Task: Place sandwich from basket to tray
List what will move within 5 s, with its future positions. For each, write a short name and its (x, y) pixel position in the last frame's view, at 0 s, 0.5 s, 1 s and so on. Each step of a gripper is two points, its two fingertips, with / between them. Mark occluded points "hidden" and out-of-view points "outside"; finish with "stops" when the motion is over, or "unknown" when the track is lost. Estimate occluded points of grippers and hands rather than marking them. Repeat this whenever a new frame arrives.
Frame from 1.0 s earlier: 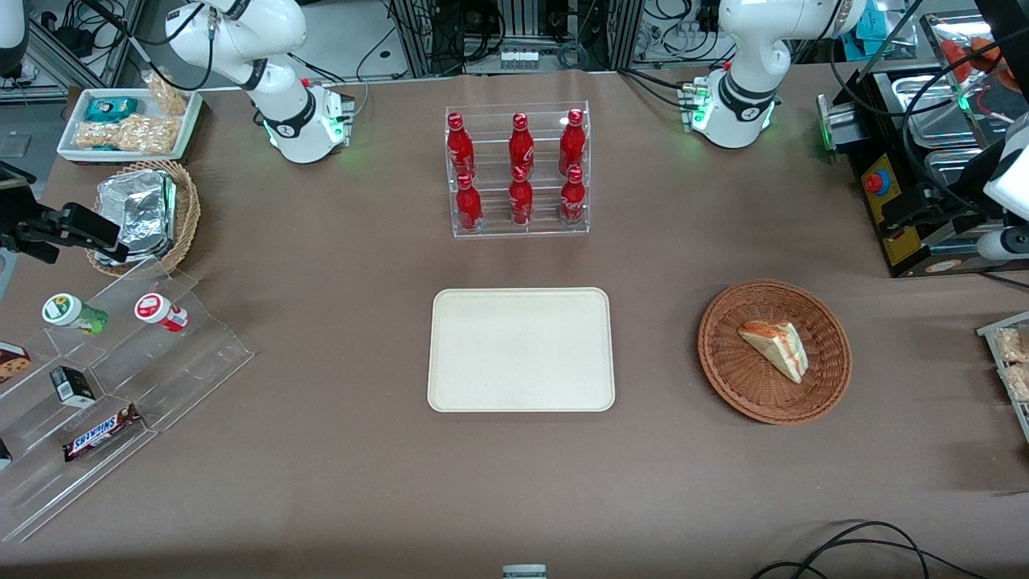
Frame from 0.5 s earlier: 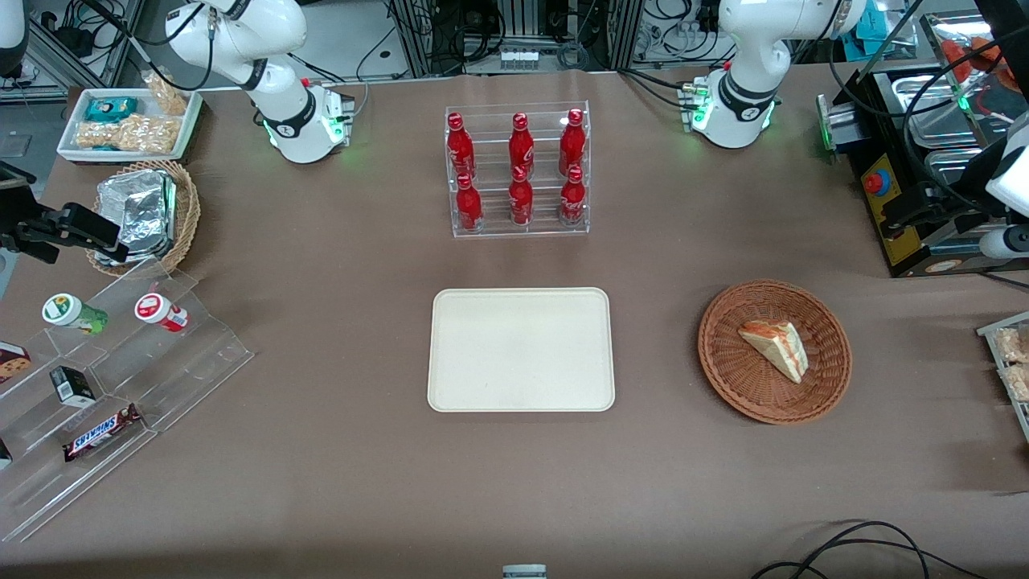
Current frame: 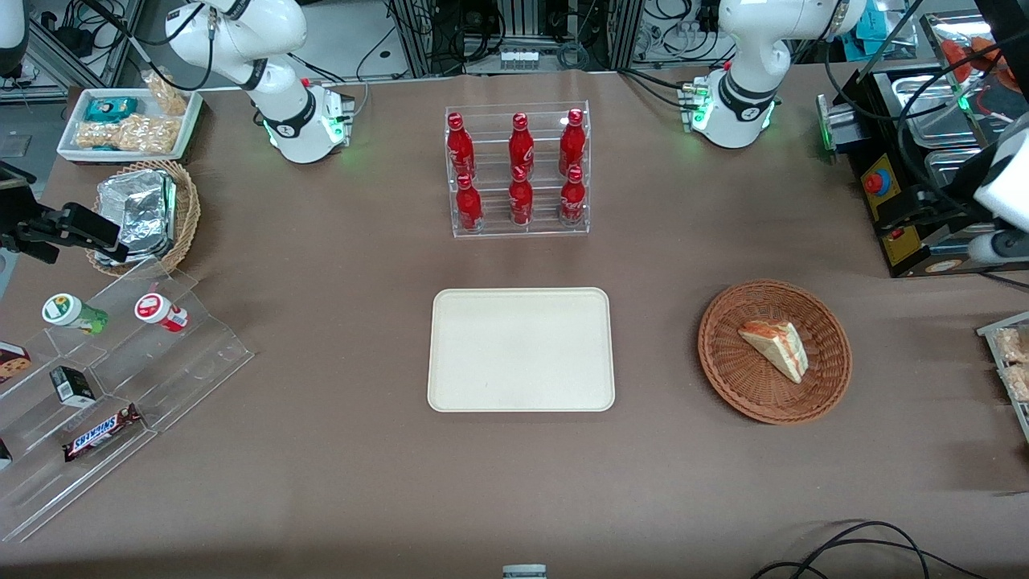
wedge sandwich: (775, 347) (775, 347) (775, 347) (775, 347) (776, 345) (761, 341) (678, 351) (604, 351) (530, 352) (521, 352) (521, 352)
gripper: (879, 232)/(946, 227) (819, 285)/(874, 282) (788, 326)/(832, 309) (770, 353)/(794, 318) (769, 345)/(782, 325) (773, 334)/(778, 327) (666, 338)/(673, 335) (559, 343)/(565, 342) (521, 332)/(528, 331) (517, 329)/(550, 326) (590, 308)/(642, 291)

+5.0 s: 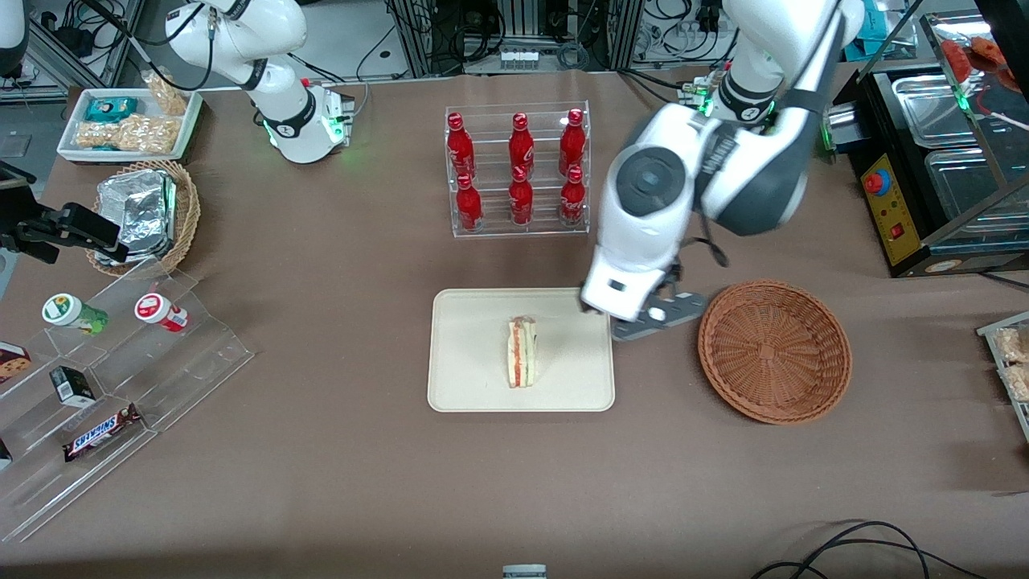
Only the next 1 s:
gripper: (599, 309)/(650, 292) (696, 309)/(747, 289) (757, 261)/(813, 247)

